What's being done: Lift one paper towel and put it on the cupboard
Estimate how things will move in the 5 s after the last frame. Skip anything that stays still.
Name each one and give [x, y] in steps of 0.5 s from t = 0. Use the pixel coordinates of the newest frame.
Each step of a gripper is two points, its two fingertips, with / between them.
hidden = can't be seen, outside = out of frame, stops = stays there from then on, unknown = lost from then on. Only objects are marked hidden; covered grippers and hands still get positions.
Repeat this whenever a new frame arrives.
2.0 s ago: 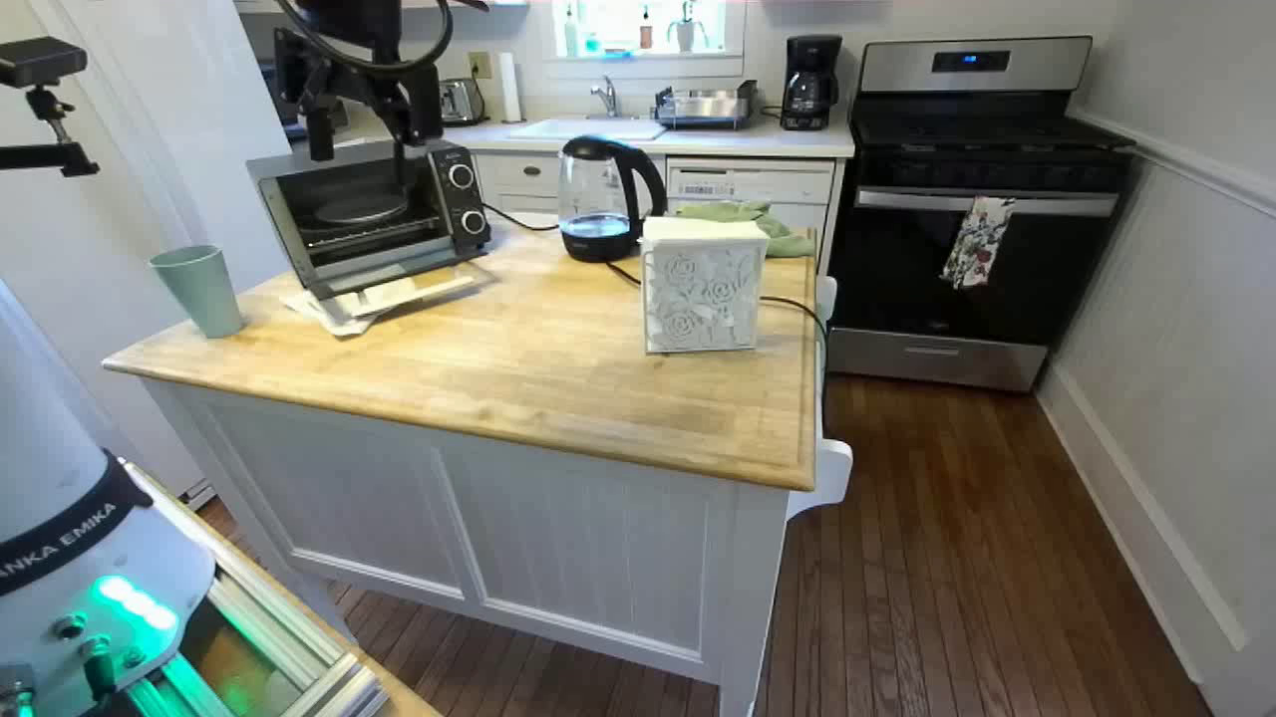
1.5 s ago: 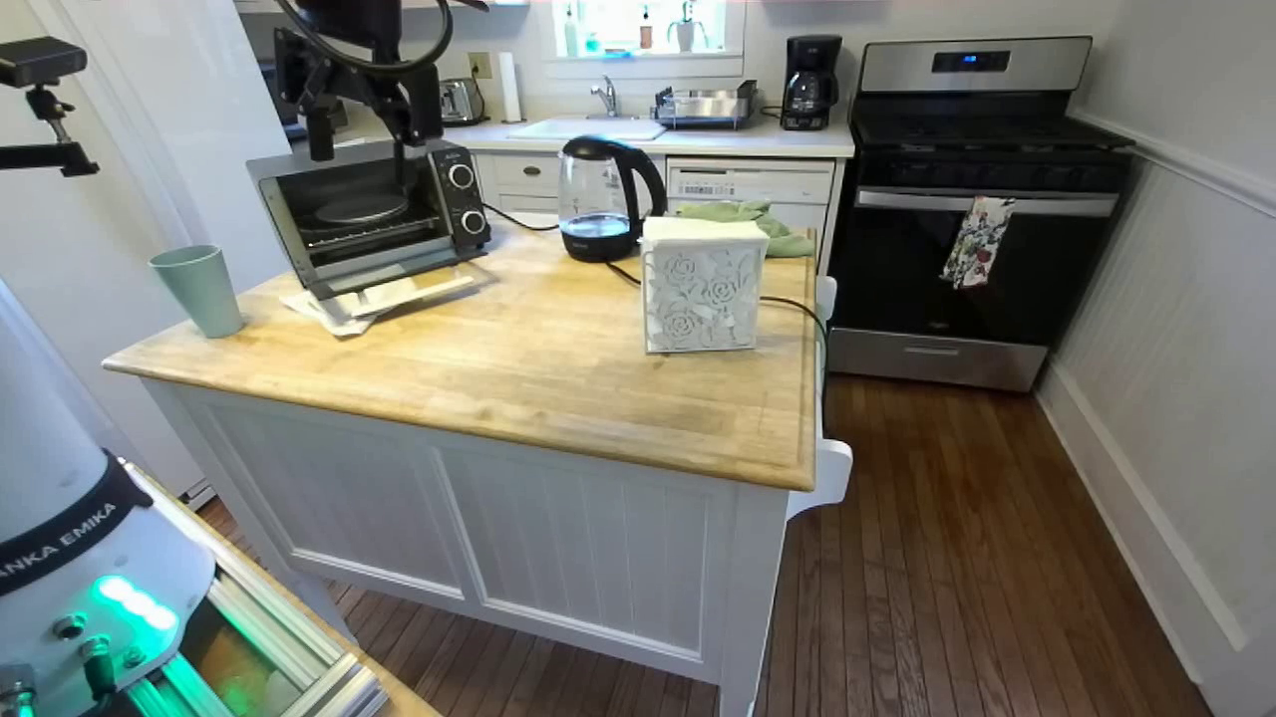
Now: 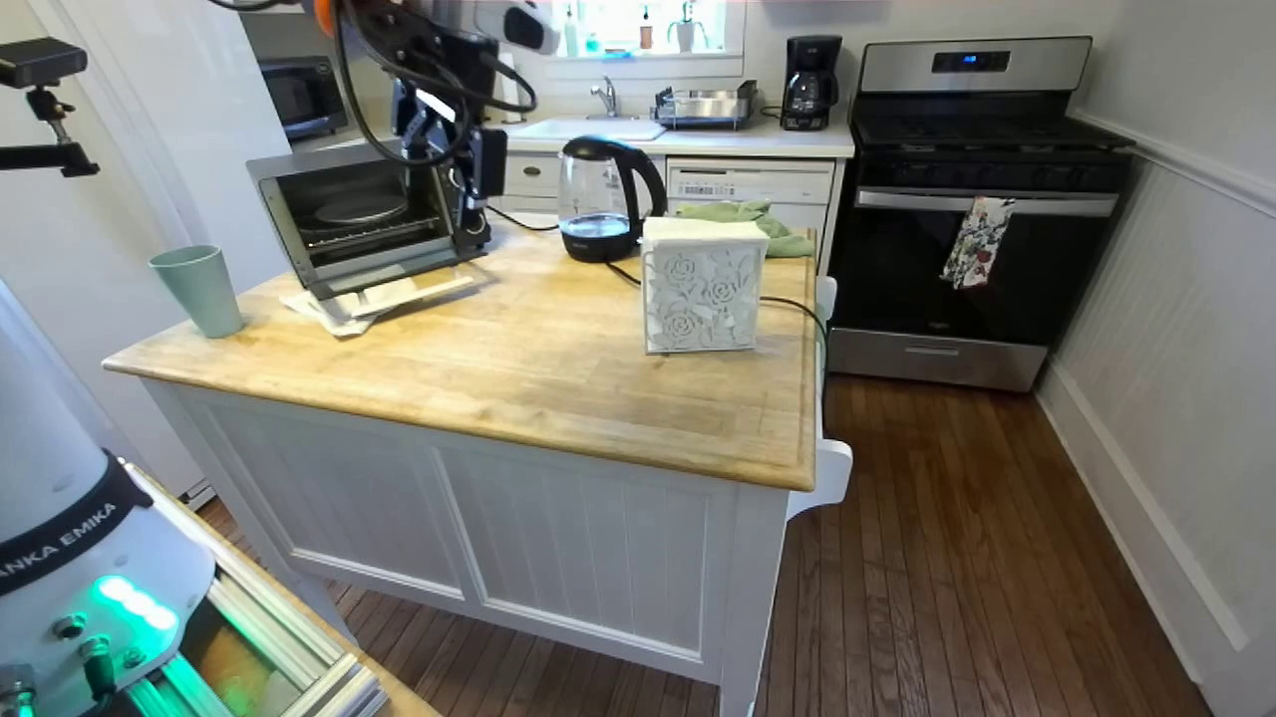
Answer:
gripper: [465, 226]/[419, 189] [551, 285]/[523, 232] [565, 284]/[540, 230] [598, 268]/[579, 211] [633, 260]/[621, 204] [651, 263]/[645, 216] [661, 254]/[659, 224] [663, 256]/[662, 232] stops

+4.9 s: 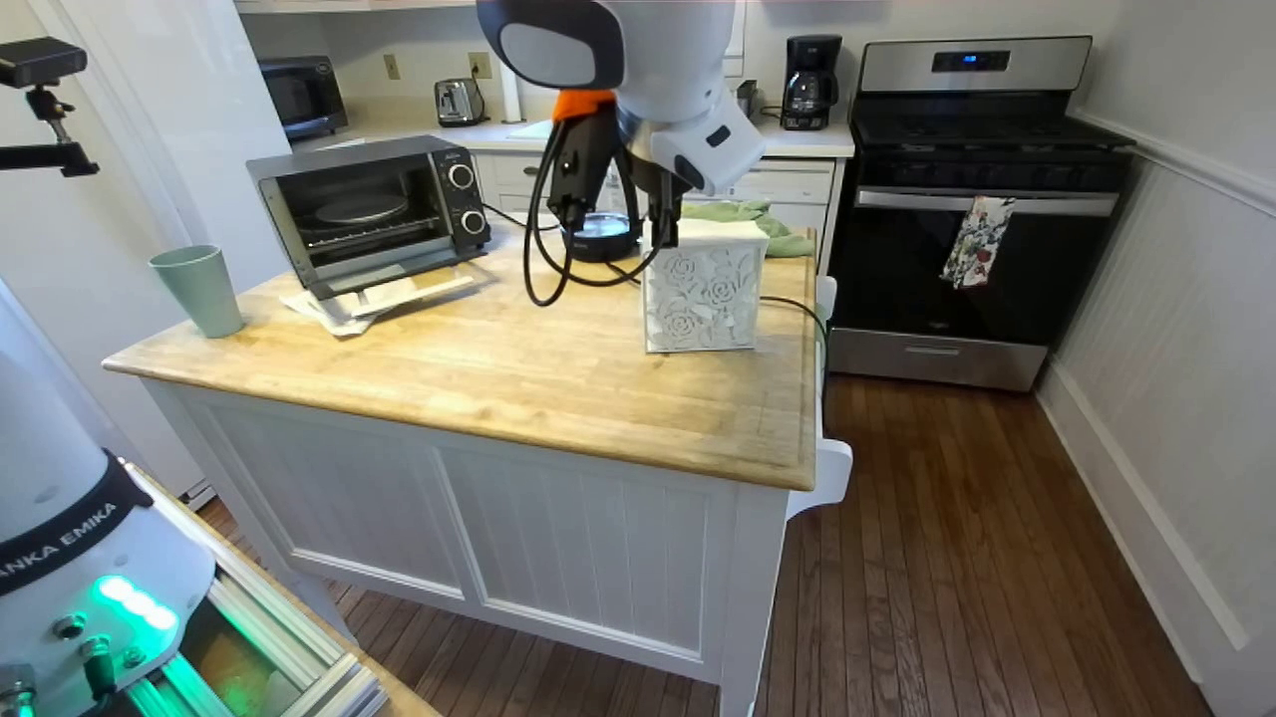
white paper towel: [704, 289] [704, 287] [706, 279] [706, 266] [704, 245] [704, 236] [704, 219] [704, 214] [699, 222] [696, 232] [698, 238]
stack of white paper towels: [702, 283] [702, 283] [704, 277] [704, 268] [701, 250] [700, 242] [698, 229] [698, 225] [696, 230] stops
gripper: [662, 248]/[663, 240] [668, 244]/[668, 243] [679, 224]/[679, 224] [679, 201]/[679, 201] [678, 170]/[678, 170] [673, 169]/[673, 168] [677, 146]/[677, 146] [677, 140]/[677, 139] [664, 160]/[664, 159] [655, 192]/[655, 191] [662, 216]/[662, 215]

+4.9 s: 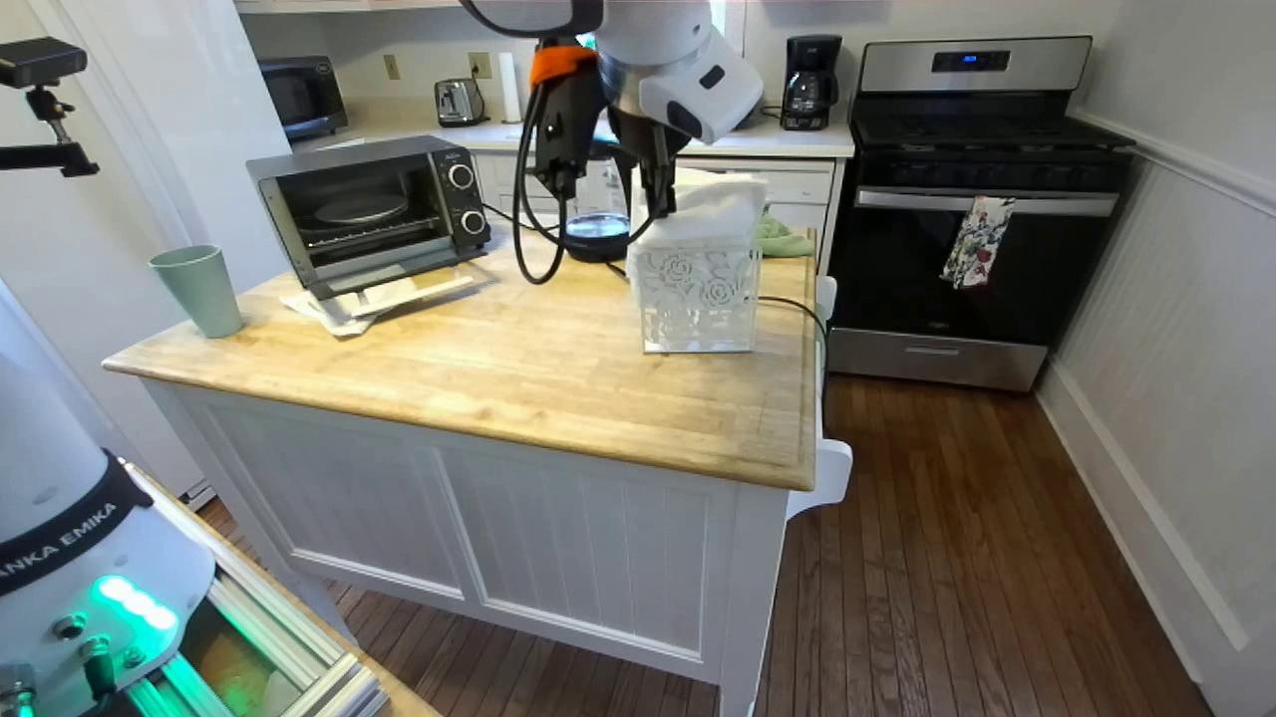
white paper towel: [696, 239] [711, 230] [707, 199] [689, 186] [640, 220] [581, 259] [538, 288] [508, 329] stops
white floral napkin holder: [698, 297] [698, 297] [705, 343] [710, 376] stops
stack of white paper towels: [694, 237] [698, 235] [683, 358] [672, 444] stops
gripper: [658, 216]/[658, 216] [709, 188]/[709, 188] [713, 88]/[713, 87] [670, 108]/[670, 108] [625, 141]/[625, 140] [563, 190]/[563, 190] [516, 225]/[516, 225] [457, 255]/[450, 241] [467, 256]/[449, 218] [571, 263]/[548, 218] [672, 228]/[640, 187]

